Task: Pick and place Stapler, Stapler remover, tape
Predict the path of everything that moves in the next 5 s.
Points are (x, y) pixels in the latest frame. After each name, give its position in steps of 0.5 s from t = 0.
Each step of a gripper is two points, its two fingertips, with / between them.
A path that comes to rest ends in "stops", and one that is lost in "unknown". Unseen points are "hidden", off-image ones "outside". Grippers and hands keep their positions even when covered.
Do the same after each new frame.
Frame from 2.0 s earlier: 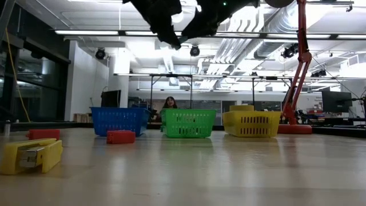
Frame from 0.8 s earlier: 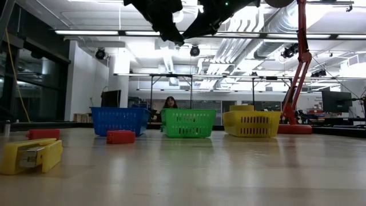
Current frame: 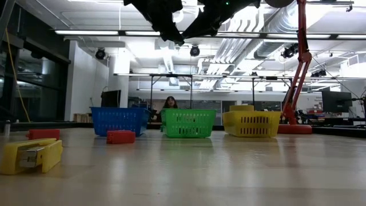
teal staple remover: (179, 41) (179, 41) (181, 44) (183, 48) (186, 51) (188, 60) (190, 69) (185, 85) (181, 106) hidden hidden
robot's left gripper: (182, 42)/(181, 40) (181, 43)/(180, 40) (181, 43)/(180, 41) (180, 46)/(178, 41) (154, 48)/(151, 46) (140, 44)/(138, 43) (131, 45)/(128, 44) (127, 45)/(123, 44) (131, 43)/(128, 42) (136, 52)/(133, 52) (148, 70)/(147, 70)
robot's right gripper: (183, 35)/(183, 36) (183, 35)/(183, 37) (183, 36)/(184, 38) (188, 43)/(188, 44) (191, 47)/(192, 48) (195, 54)/(196, 55) (195, 63)/(196, 65) (189, 78)/(190, 80) (186, 99)/(187, 100) (186, 105)/(189, 108) (198, 78)/(199, 83)

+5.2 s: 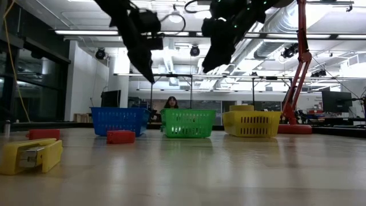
small green stapler: (165, 128) (165, 128) (165, 128) (165, 128) (165, 128) (165, 128) (163, 128) (157, 123) (147, 112) (138, 102) (131, 102)
robot's left gripper: (152, 82)/(150, 81) (159, 107)/(156, 107) (165, 119)/(160, 120) (163, 124)/(157, 125) (164, 130)/(159, 131) (165, 130)/(160, 131) (160, 131)/(159, 132) (154, 120)/(153, 120) (139, 102)/(137, 101) (133, 97)/(130, 96) (128, 100)/(127, 99)
robot's right gripper: (202, 68)/(203, 73) (213, 64)/(217, 68) (216, 67)/(220, 70) (216, 67)/(221, 70) (217, 68)/(222, 71) (217, 68)/(222, 71) (217, 68)/(222, 71) (216, 67)/(221, 71) (216, 67)/(221, 70) (216, 66)/(221, 71) (224, 70)/(227, 74)

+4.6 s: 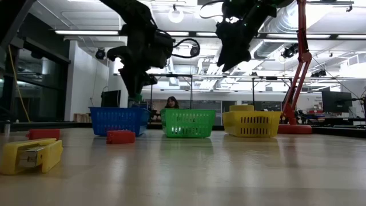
robot's left gripper: (132, 98)/(130, 96) (122, 103)/(121, 102) (121, 119)/(120, 118) (121, 120)/(120, 120) (121, 111)/(120, 111) (120, 89)/(118, 89) (73, 92)/(76, 91) (35, 91)/(41, 88) outside outside outside
robot's right gripper: (217, 67)/(222, 71) (225, 71)/(229, 75) (243, 74)/(246, 77) (249, 64)/(253, 67) (258, 66)/(260, 70) (265, 63)/(267, 72) (274, 55)/(273, 65) (276, 59)/(275, 70) (277, 57)/(275, 69) (278, 57)/(275, 69) (281, 59)/(278, 70)

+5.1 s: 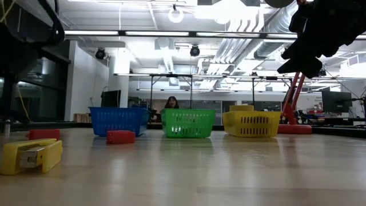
pink staple remover: hidden hidden hidden (52, 92) (173, 41) (185, 55) (185, 84) hidden hidden hidden hidden
robot's left gripper: outside outside outside (72, 89)/(72, 84) (170, 49)/(172, 45) (183, 61)/(186, 60) (180, 96)/(182, 94) (171, 118)/(174, 117) (166, 124)/(168, 123) (167, 124)/(168, 123) (168, 122)/(169, 120)
robot's right gripper: (281, 59)/(278, 70) (283, 59)/(279, 71) (283, 59)/(279, 71) (278, 49)/(274, 62) (262, 15)/(258, 30) (260, 10)/(257, 25) (262, 18)/(259, 33) outside/(269, 15) (288, 2)/(279, 19) (286, 17)/(279, 31) (282, 19)/(277, 32)

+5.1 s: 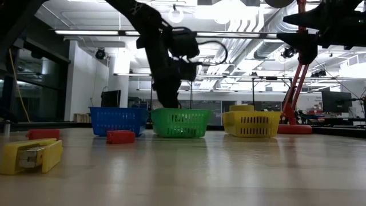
small red stapler: (43, 135) (43, 135) (43, 135) (43, 135) (43, 135) (43, 135) (43, 135) (43, 135) (43, 135) (43, 135) (53, 136)
robot's left gripper: (173, 118)/(173, 115) (177, 98)/(175, 96) (172, 95)/(171, 94) (168, 91)/(166, 89) (156, 82)/(155, 80) (126, 77)/(126, 75) (83, 78)/(86, 74) (46, 76)/(38, 69) (37, 91)/(36, 90) (42, 112)/(43, 116) (45, 120)/(53, 124)
robot's right gripper: (282, 20)/(277, 34) (279, 29)/(276, 41) (280, 33)/(276, 44) (279, 55)/(276, 65) (280, 65)/(278, 74) stops

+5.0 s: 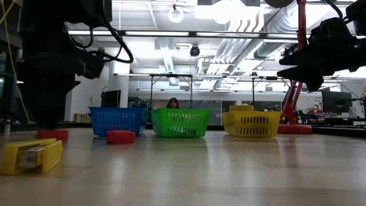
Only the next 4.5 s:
small red stapler: (53, 136) (54, 136) (54, 136) (54, 136) (54, 136) (44, 130) (73, 92) (117, 85) (123, 91) (121, 100)
robot's left gripper: (45, 120)/(53, 124) (51, 115)/(60, 115) (53, 127)/(66, 127) (50, 136)/(63, 137) (48, 137)/(55, 138) (45, 135)/(47, 135) (81, 88)/(84, 86) (116, 87)/(118, 86) (126, 90)/(125, 88) (122, 101)/(120, 101)

